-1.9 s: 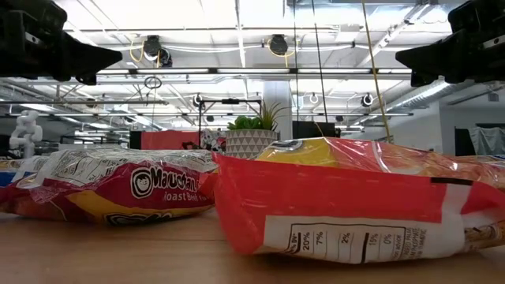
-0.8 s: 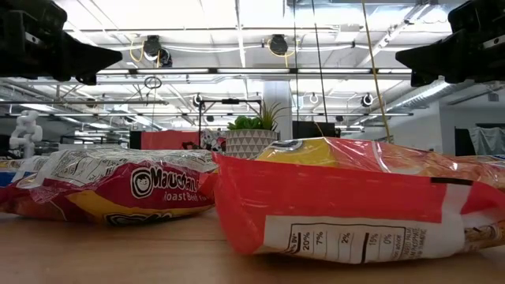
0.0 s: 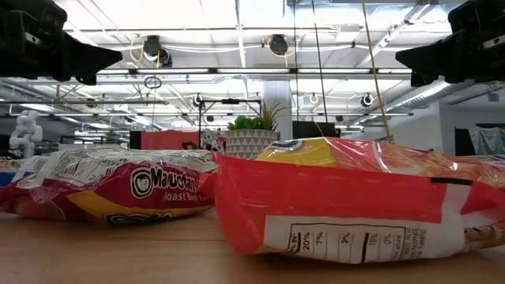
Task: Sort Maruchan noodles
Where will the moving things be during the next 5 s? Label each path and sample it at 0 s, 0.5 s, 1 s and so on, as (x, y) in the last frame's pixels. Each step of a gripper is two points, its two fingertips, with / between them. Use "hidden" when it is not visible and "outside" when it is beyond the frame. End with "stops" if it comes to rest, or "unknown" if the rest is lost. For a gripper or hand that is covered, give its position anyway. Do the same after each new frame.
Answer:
robot's left gripper: (122, 57)/(122, 57) (122, 57)/(122, 57) (122, 57)/(122, 57) (122, 57)/(122, 57) (122, 57)/(122, 57) (122, 57)/(122, 57) (122, 57)/(122, 56) (122, 54)/(122, 54) (120, 24)/(120, 23) outside (203, 3)/(203, 3)
robot's right gripper: (399, 62)/(399, 62) (399, 62)/(399, 62) (399, 62)/(399, 62) (399, 62)/(399, 62) (399, 62)/(399, 62) (399, 62)/(399, 62) (399, 62)/(399, 62) (399, 62)/(399, 62) (399, 62)/(399, 62) (399, 64)/(399, 64) (390, 77)/(389, 79)

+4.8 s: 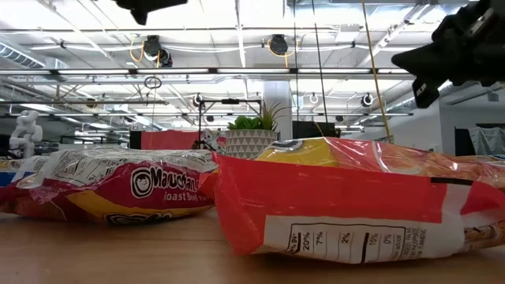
blue and yellow Maruchan noodle packet: hidden hidden hidden hidden hidden hidden hidden (442, 156) (368, 109) (348, 74) (342, 50)
robot's left gripper: (190, 1)/(190, 0) (211, 15)/(211, 15) (212, 19)/(212, 19) (212, 18)/(212, 16) (212, 18)/(212, 16) (211, 22)/(211, 20) (211, 23)/(211, 21) (210, 30)/(210, 29) (215, 32)/(214, 30) (230, 18)/(224, 6) (255, 25)/(246, 4)
robot's right gripper: (394, 66)/(393, 67) (382, 74)/(381, 78) (402, 98)/(401, 99) (421, 131)/(419, 129) (433, 162)/(425, 158) (449, 186)/(440, 181) (452, 191)/(450, 191) (404, 144)/(404, 144) (332, 49)/(332, 49) (323, 3)/(323, 3) outside

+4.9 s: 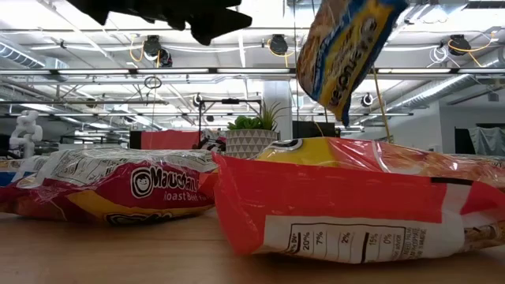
blue and yellow Maruchan noodle packet: (346, 50) (329, 50) (313, 49) (303, 50) (303, 51) (303, 53) (304, 62) (307, 81) stops
robot's left gripper: (252, 21)/(241, 1) (264, 38)/(249, 14) (268, 59)/(248, 36) (285, 79)/(263, 59) (286, 69)/(264, 50) (282, 68)/(272, 58) (290, 80)/(287, 73) (287, 91)/(289, 88) stops
robot's right gripper: outside outside outside outside outside outside outside outside/(330, 16) (316, 17)/(321, 32) (318, 43)/(322, 56) (320, 72)/(322, 78)

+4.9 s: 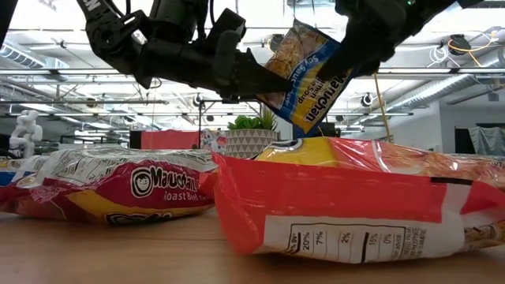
blue and yellow Maruchan noodle packet: (309, 79) (310, 77) (312, 74) (314, 72) (361, 97) (381, 117) (390, 133) (393, 144) (392, 155) (394, 155) (396, 155)
robot's left gripper: (289, 88)/(291, 86) (285, 97)/(289, 94) (251, 95)/(262, 92) (209, 93)/(216, 87) (211, 89)/(218, 82) (214, 84)/(221, 78) (212, 86)/(217, 80) (213, 84)/(216, 76) (215, 76)/(217, 67) stops
robot's right gripper: (320, 72)/(322, 79) (320, 72)/(321, 76) (321, 66)/(323, 68) (329, 63)/(333, 66) (372, 93)/(376, 93) (387, 110)/(392, 109) (395, 127)/(400, 125) (397, 128)/(404, 126) (398, 129)/(407, 126) (402, 129)/(412, 125) (406, 125)/(414, 120)

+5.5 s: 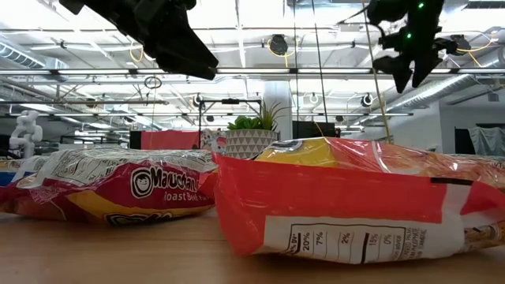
robot's left gripper: (215, 77)/(217, 66) (215, 75)/(216, 65) (215, 76)/(217, 66) (214, 75)/(217, 60) (212, 59)/(212, 32) (201, 72)/(194, 45) (201, 82)/(194, 56) (202, 81)/(195, 55) (205, 76)/(199, 48) (203, 76)/(198, 46) (198, 69)/(191, 35)
robot's right gripper: (398, 90)/(412, 86) (361, 72)/(370, 86) (368, 26)/(368, 52) (411, 52)/(409, 82) outside outside outside outside outside outside outside

